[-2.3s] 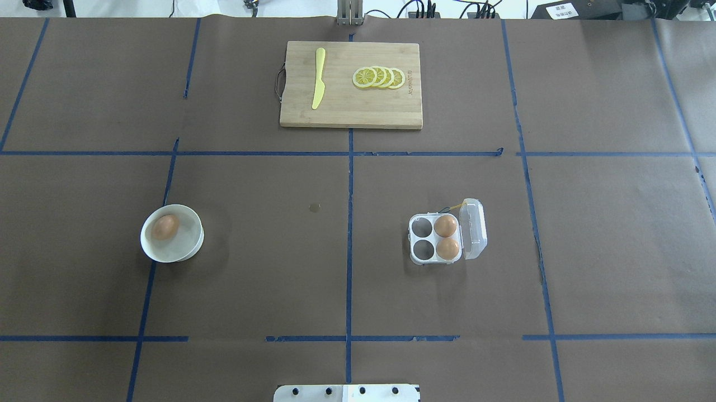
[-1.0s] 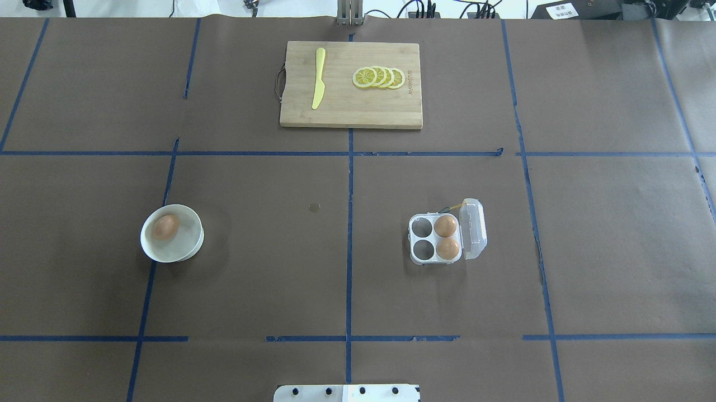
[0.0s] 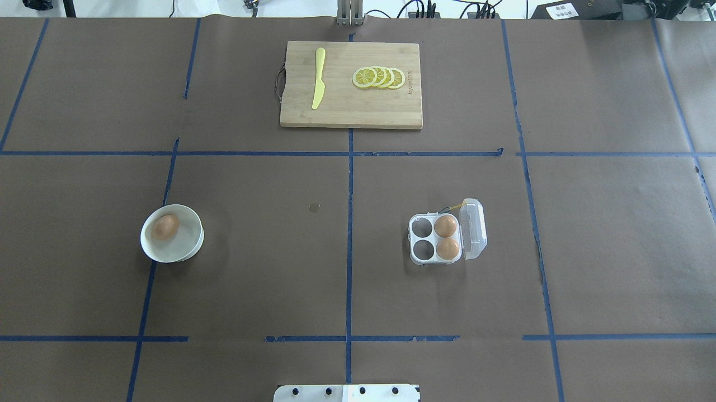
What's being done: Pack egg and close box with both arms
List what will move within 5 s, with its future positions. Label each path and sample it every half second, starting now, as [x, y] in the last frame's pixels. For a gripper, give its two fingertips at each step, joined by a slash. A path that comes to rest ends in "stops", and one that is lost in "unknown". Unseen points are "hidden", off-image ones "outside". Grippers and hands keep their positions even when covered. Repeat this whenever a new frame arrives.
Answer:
robot's left gripper: outside [65, 136]/[102, 141] [135, 193]/[164, 193] [142, 218]/[172, 222] [154, 224]/[180, 233] [160, 221]/[184, 232] [157, 222]/[182, 233] [156, 224]/[181, 235] [161, 222]/[185, 234] [173, 219]/[195, 229] [170, 218]/[194, 229]

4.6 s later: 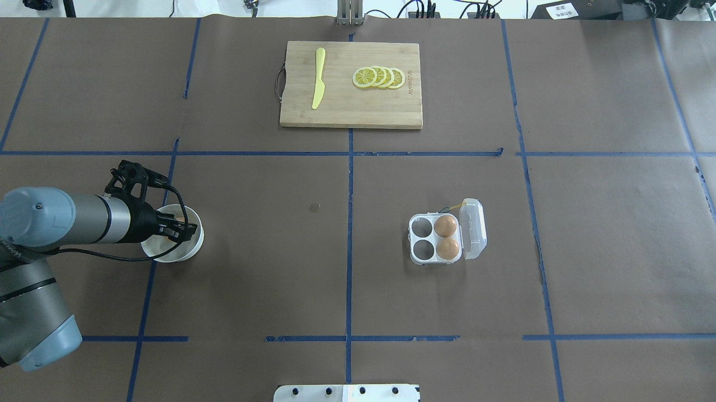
brown egg: [173, 223] [174, 222] [174, 221] [181, 216] [183, 197] [249, 171] [315, 177] [385, 218] [416, 234] [426, 239] [433, 238]
robot's left gripper: [173, 219]/[195, 229] [169, 218]/[193, 229] [170, 219]/[190, 228] [174, 216]/[191, 224] [177, 195]/[192, 207] [249, 161]/[262, 177] [311, 170]/[323, 189] [383, 208]/[393, 230] [416, 224]/[424, 246] [424, 229]/[432, 250] [429, 228]/[438, 249]

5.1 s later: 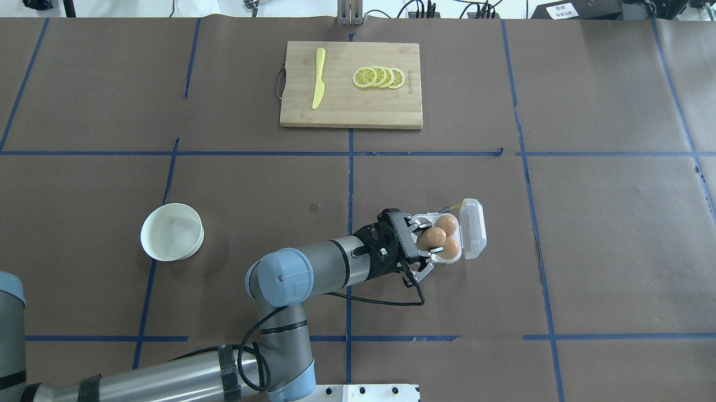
brown egg: [434, 238] [435, 238] [434, 240] [427, 246] stops
robot's left gripper: [430, 228]/[439, 249] [432, 228]/[441, 249] [431, 227]/[441, 251] [426, 223]/[441, 259] [421, 211]/[444, 251] [382, 193]/[409, 229] [277, 140]/[308, 171] [130, 59]/[165, 96] outside/[18, 88] outside outside

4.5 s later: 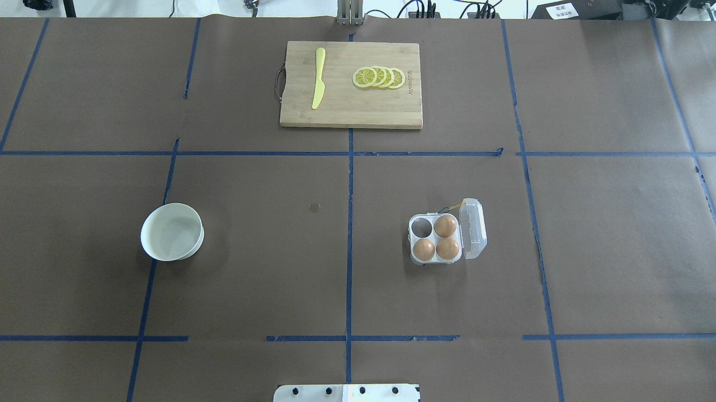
robot's right gripper: outside outside outside [602, 182]/[645, 186] [498, 213]/[540, 217] [460, 224]/[503, 228] [497, 202]/[540, 204] [619, 169]/[664, 163] outside outside outside

